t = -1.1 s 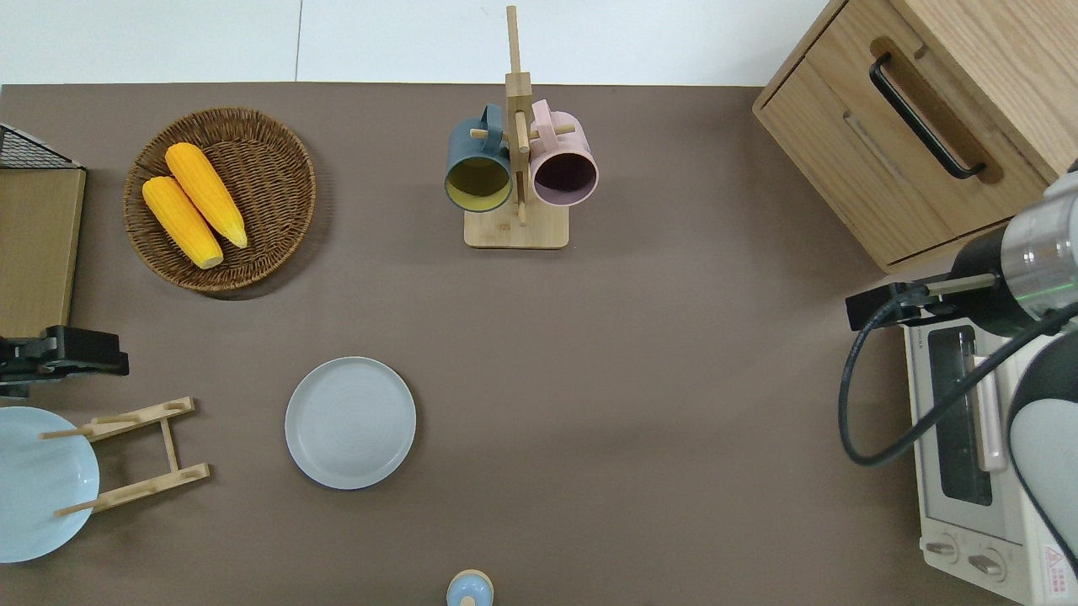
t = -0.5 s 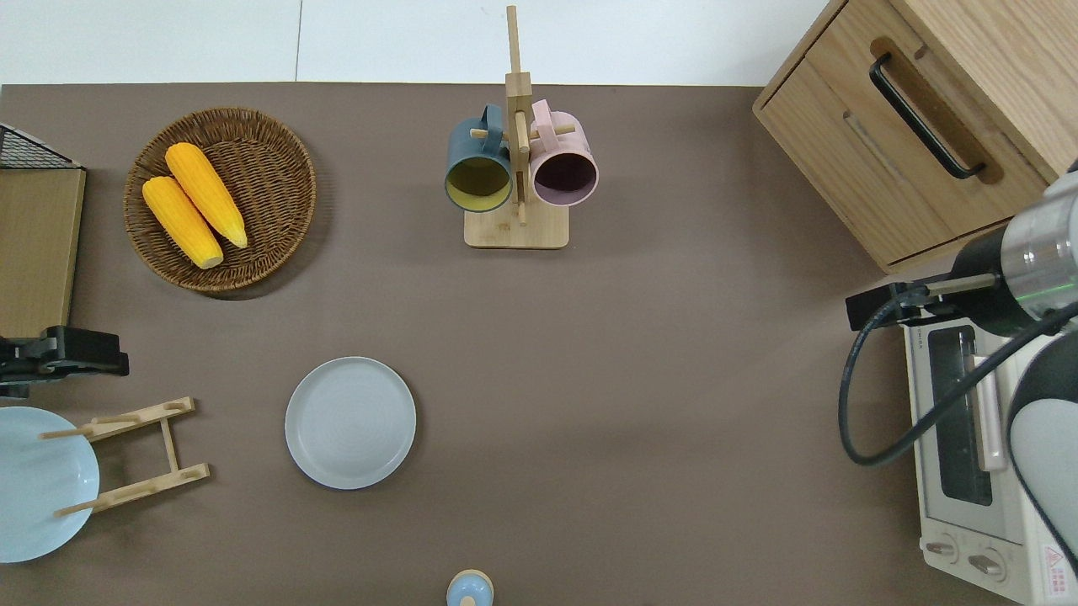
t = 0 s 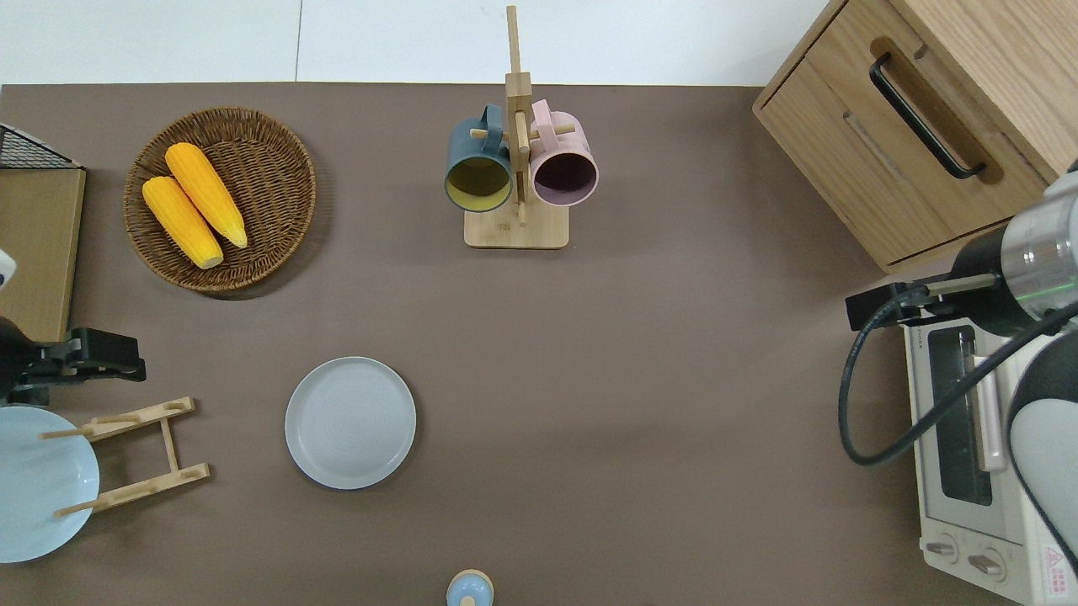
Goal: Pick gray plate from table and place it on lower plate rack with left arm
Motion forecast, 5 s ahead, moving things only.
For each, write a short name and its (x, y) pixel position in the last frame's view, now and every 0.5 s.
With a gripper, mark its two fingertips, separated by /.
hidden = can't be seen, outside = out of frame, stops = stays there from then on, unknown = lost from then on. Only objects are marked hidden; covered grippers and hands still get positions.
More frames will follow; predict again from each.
gray plate: (350, 423) (350, 423) (350, 423) (350, 423) (350, 423) (350, 417) (349, 413) (348, 409) (343, 403) (309, 396) (260, 400)
left gripper: (143, 365)/(143, 377) (182, 384)/(181, 396) (288, 403)/(282, 418) (309, 409)/(302, 424) (315, 411)/(308, 424) (311, 409)/(306, 419) (308, 407)/(303, 415) (306, 403)/(301, 412) (299, 399)/(294, 408) (264, 389)/(259, 398) (222, 385)/(217, 394)

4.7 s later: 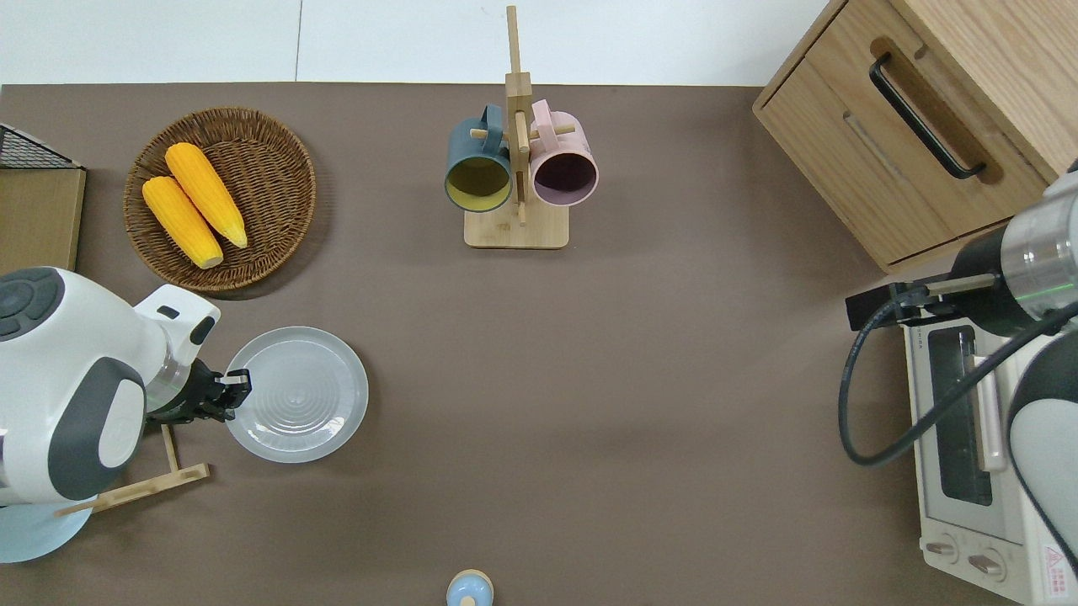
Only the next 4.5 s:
gray plate: (296, 394) (242, 404) (187, 423) (132, 444) (78, 465) (98, 458) (110, 456) (119, 454) stops
left gripper: (251, 385)/(246, 394) (207, 385)/(202, 394) (163, 390)/(159, 398) (119, 395)/(115, 403) (74, 401)/(71, 407) (107, 394)/(104, 401) (126, 392)/(119, 401) (165, 391)/(152, 403) (215, 365)/(198, 385) (139, 359)/(125, 374)

